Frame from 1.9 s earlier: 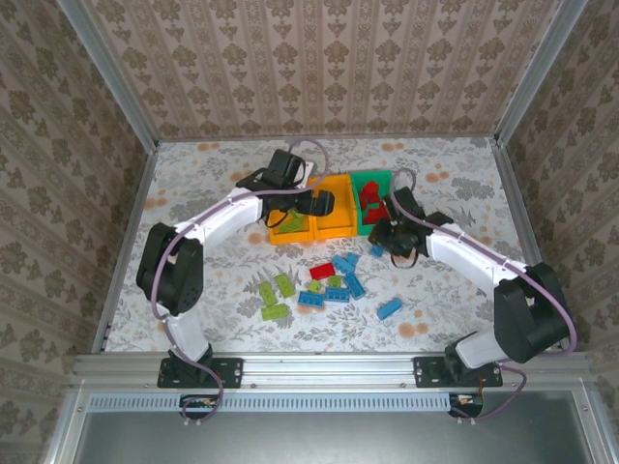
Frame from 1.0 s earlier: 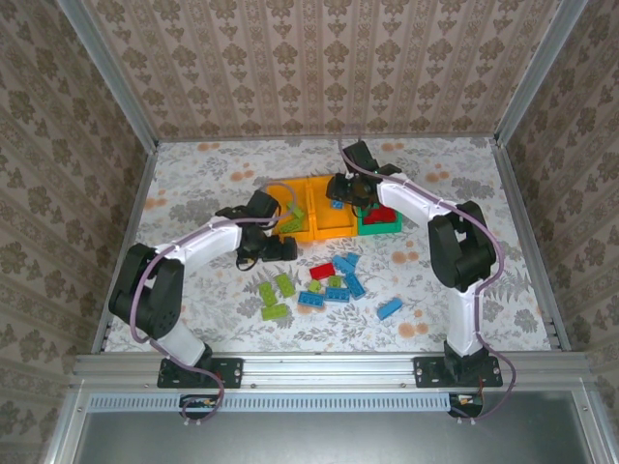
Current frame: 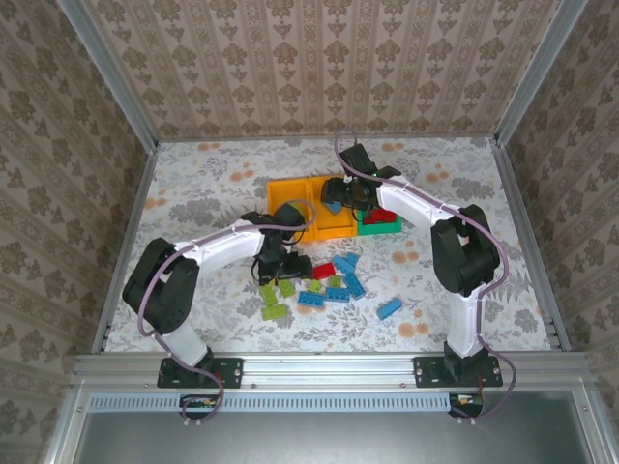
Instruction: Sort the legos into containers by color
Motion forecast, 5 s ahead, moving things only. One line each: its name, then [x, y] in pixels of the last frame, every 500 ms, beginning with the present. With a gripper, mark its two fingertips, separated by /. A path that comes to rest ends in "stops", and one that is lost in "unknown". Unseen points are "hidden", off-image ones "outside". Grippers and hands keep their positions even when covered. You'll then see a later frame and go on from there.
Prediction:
green lego brick: [284, 285] [284, 285] [284, 285] [284, 255] [286, 216] [291, 208] [294, 209] [294, 209] [294, 209] [294, 209] hidden
robot's left gripper: [277, 283]/[304, 280] [278, 290]/[302, 286] [277, 289]/[294, 285] [279, 281]/[288, 279] [281, 204]/[290, 203] [279, 202]/[298, 199] [257, 203]/[286, 195] [255, 211]/[284, 202] [253, 211]/[281, 202] [253, 213]/[282, 203] [251, 222]/[279, 213]
robot's right gripper: [327, 196]/[348, 201] [328, 197]/[350, 201] [330, 197]/[352, 201] [337, 204]/[360, 208] [328, 239]/[352, 239] [309, 269]/[332, 262] [303, 284]/[321, 273] [307, 291]/[323, 280] [308, 291]/[321, 282] [300, 281]/[309, 274] [297, 243]/[307, 240]

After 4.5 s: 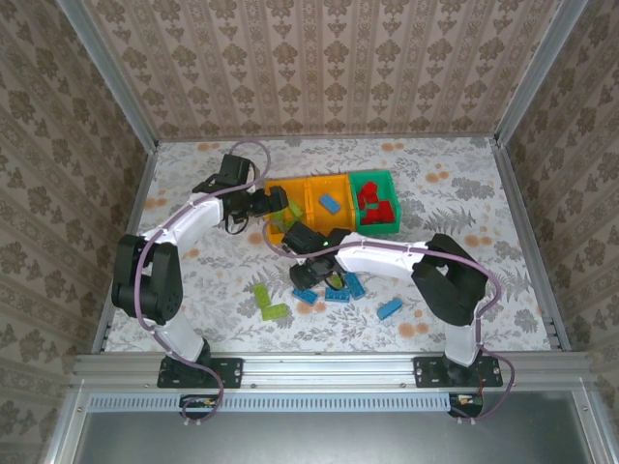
green lego brick: [261, 295] [261, 295] [261, 295] [261, 295] [261, 295] [263, 289] [273, 258] [283, 226] [287, 213] stops
robot's left gripper: [253, 213]/[282, 203] [251, 222]/[280, 213] [239, 260]/[270, 251] [247, 294]/[280, 285] [251, 301]/[276, 290] [255, 299]/[266, 293] [259, 268]/[269, 263] [277, 210]/[287, 207] [278, 206]/[292, 202] [277, 204]/[296, 198] [277, 204]/[296, 198]
robot's right gripper: [300, 281]/[310, 275] [297, 244]/[306, 242] [289, 209]/[299, 209] [285, 207]/[299, 207] [280, 205]/[300, 205] [292, 199]/[315, 199] [320, 229]/[343, 228] [321, 272]/[343, 268] [338, 279]/[360, 276] [348, 281]/[369, 280] [359, 280]/[374, 279]

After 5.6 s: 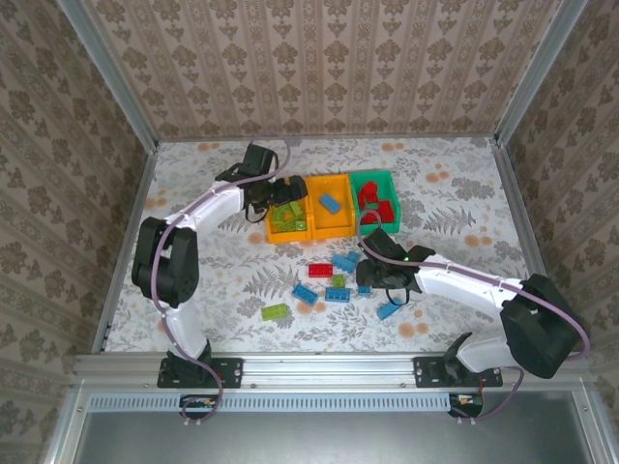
blue lego brick: [305, 294] [305, 294] [305, 294] [305, 294] [305, 294] hidden hidden hidden hidden hidden [333, 215]
blue lego brick: [364, 282] [371, 285] [362, 271] hidden [326, 212] [321, 217] stops
robot's left gripper: [272, 203]/[300, 193] [271, 205]/[299, 195] [268, 205]/[297, 195] [266, 212]/[295, 203] [281, 251]/[311, 259] [293, 277]/[320, 294] [293, 287]/[319, 306] [299, 288]/[314, 301] [296, 256]/[313, 267] [316, 194]/[333, 203] [316, 197]/[340, 208]
robot's right gripper: [364, 275]/[381, 276] [361, 283]/[376, 284] [358, 269]/[366, 269] [328, 204]/[336, 205] [324, 201]/[336, 202] [320, 199]/[342, 202] [322, 198]/[346, 201] [338, 195]/[364, 198] [372, 236]/[399, 241] [389, 285]/[411, 298] [381, 295]/[400, 310]

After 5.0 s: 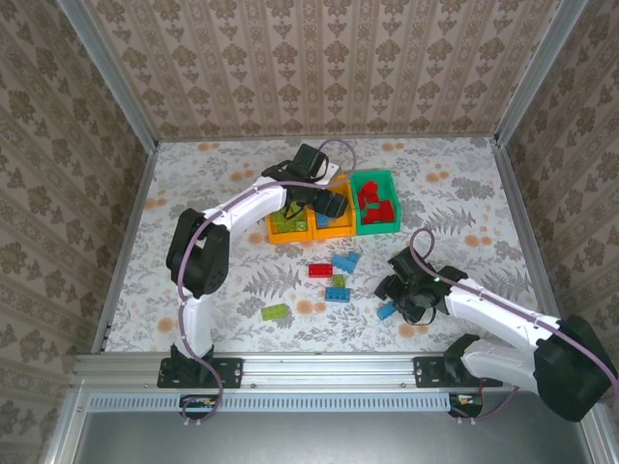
green lego brick: [275, 311] [275, 311] [275, 311] [275, 311] [274, 311] [272, 311] [271, 311] [276, 280] [285, 227] [290, 221] [294, 215]
blue lego brick: [389, 308] [383, 293] [344, 227] [331, 207] stops
robot's left gripper: [316, 197]/[340, 208] [304, 197]/[332, 209] [280, 229]/[310, 241] [266, 259]/[298, 267] [256, 287]/[289, 290] [256, 311]/[290, 307] [259, 317]/[284, 313] [261, 310]/[282, 307] [271, 229]/[291, 227] [276, 208]/[303, 207] [276, 206]/[307, 203]
robot's right gripper: [381, 296]/[400, 310] [378, 286]/[384, 290] [334, 210]/[340, 212] [325, 196]/[338, 198] [320, 196]/[340, 200] [320, 199]/[340, 203] [325, 196]/[345, 200] [326, 196]/[347, 201] [336, 225]/[358, 227] [332, 267]/[355, 264] [329, 280]/[349, 276]

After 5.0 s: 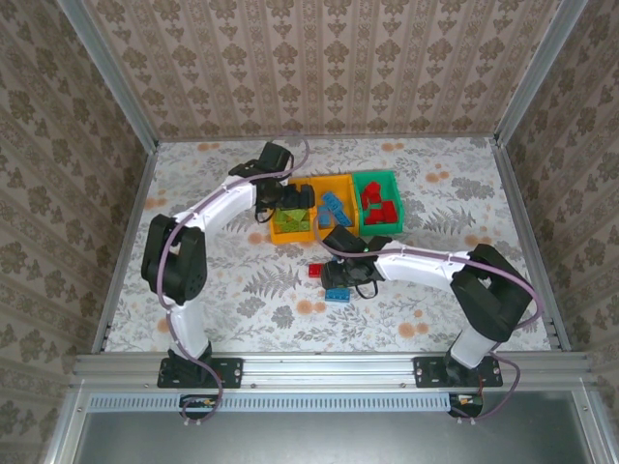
orange bin: [292, 211] [292, 211] [292, 211] [292, 211] [292, 211] [292, 211] [292, 211] [292, 211] [292, 211] [283, 209] [262, 205]
orange bin: [335, 207] [335, 207] [335, 207] [335, 207] [335, 207] [335, 207] [335, 207] [335, 207] [335, 207] [326, 206] [304, 206]
green bin: [377, 202] [377, 202] [377, 202] [377, 202] [377, 202] [377, 202] [377, 202] [377, 202] [377, 202] [368, 204] [347, 208]
robot's left gripper: [276, 206]/[307, 203] [275, 206]/[306, 202] [266, 210]/[297, 205] [253, 233]/[285, 228] [256, 250]/[288, 245] [296, 266]/[329, 267] [302, 274]/[333, 276] [306, 273]/[333, 275] [308, 272]/[328, 273] [301, 264]/[321, 265] [303, 221]/[323, 221]
robot's right gripper: [329, 280]/[349, 276] [334, 280]/[345, 278] [323, 250]/[332, 249] [297, 202]/[305, 204] [286, 196]/[303, 202] [306, 190]/[326, 197] [341, 194]/[362, 202] [397, 198]/[419, 208] [393, 206]/[414, 212] [384, 212]/[395, 214] [356, 221]/[369, 222]

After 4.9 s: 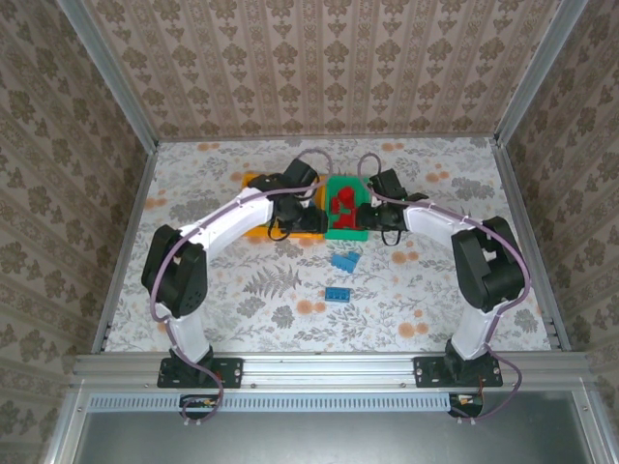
blue lego brick: [342, 263] [342, 263] [342, 263] [342, 263] hidden hidden [304, 198] hidden hidden [310, 199] [310, 199]
robot's left gripper: [301, 230]/[320, 231] [322, 208]/[341, 208] [326, 203]/[354, 202] [325, 202]/[353, 198] [298, 208]/[326, 201] [282, 209]/[310, 201] [259, 222]/[287, 211] [268, 246]/[299, 242] [309, 270]/[342, 278] [314, 288]/[346, 298] [323, 287]/[355, 297]
robot's right gripper: [360, 220]/[370, 221] [358, 214]/[381, 217] [352, 258]/[374, 256] [334, 265]/[356, 257] [336, 273]/[349, 266] [333, 257]/[340, 254] [304, 208]/[310, 208] [297, 199]/[313, 203] [307, 188]/[327, 194] [365, 200]/[389, 208] [381, 215]/[407, 223]

